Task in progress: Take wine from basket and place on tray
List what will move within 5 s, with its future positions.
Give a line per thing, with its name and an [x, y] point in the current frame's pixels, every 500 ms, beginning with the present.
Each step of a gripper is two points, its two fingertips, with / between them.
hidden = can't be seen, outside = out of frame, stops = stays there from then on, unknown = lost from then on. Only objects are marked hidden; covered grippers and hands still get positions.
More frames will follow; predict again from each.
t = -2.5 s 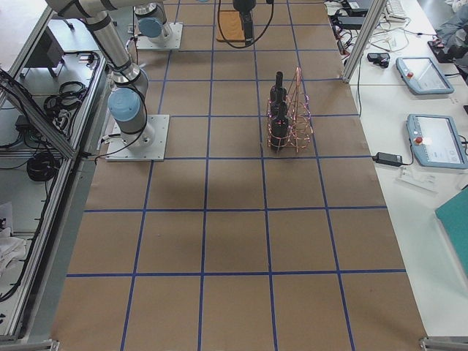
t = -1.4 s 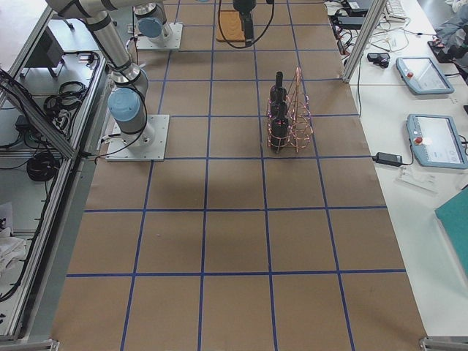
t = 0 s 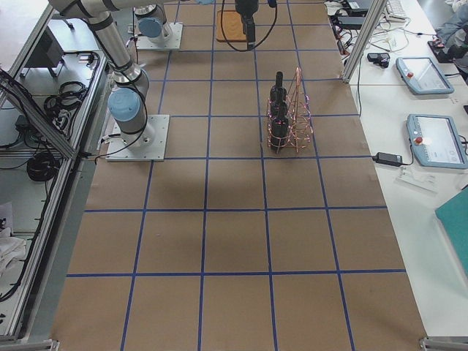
dark wine bottle: [279, 111] [279, 111] [279, 111] [279, 111] [279, 110] [279, 107] [274, 97] [260, 77] [246, 57] [245, 46] [246, 39]
robot's right gripper: [247, 36]/[250, 50] [264, 45]/[268, 59] [278, 69]/[281, 83] [278, 86]/[281, 99] [280, 93]/[283, 104] [280, 96]/[281, 101] [283, 76]/[284, 81] [261, 50]/[261, 55] [246, 36]/[245, 41] [242, 26]/[241, 30] [245, 21]/[244, 25]

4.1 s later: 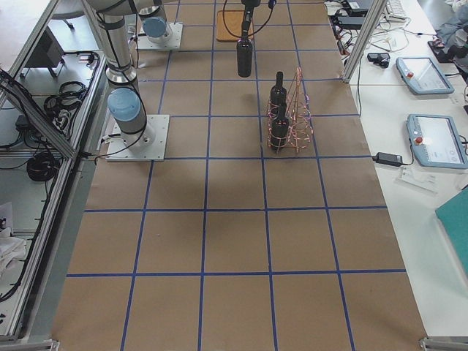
dark wine bottle: [244, 54] [246, 45] [246, 39] stops
robot's left gripper: outside outside outside outside outside outside outside [245, 4]/[241, 13] [249, 13]/[245, 22] [248, 18]/[245, 26] [248, 20]/[245, 26]
robot's right gripper: [245, 34]/[244, 38] [243, 25]/[241, 29] [245, 21]/[243, 25] [244, 17]/[242, 25] [248, 7]/[246, 20] [250, 19]/[250, 31] [251, 22]/[253, 35] [252, 22]/[255, 36] [254, 24]/[257, 37] stops

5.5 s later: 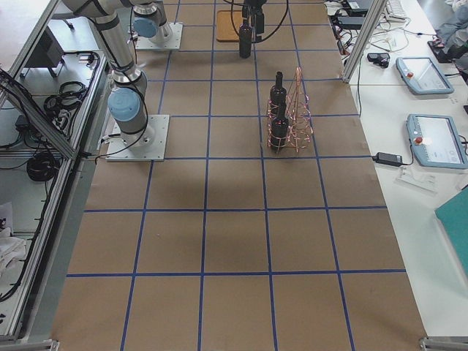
dark wine bottle: [245, 38] [246, 28] [247, 18] [246, 10] [239, 8] [237, 9] stops
robot's left gripper: [248, 21]/[246, 26] [248, 20]/[246, 23] [251, 3]/[250, 6] outside outside outside outside outside outside outside outside

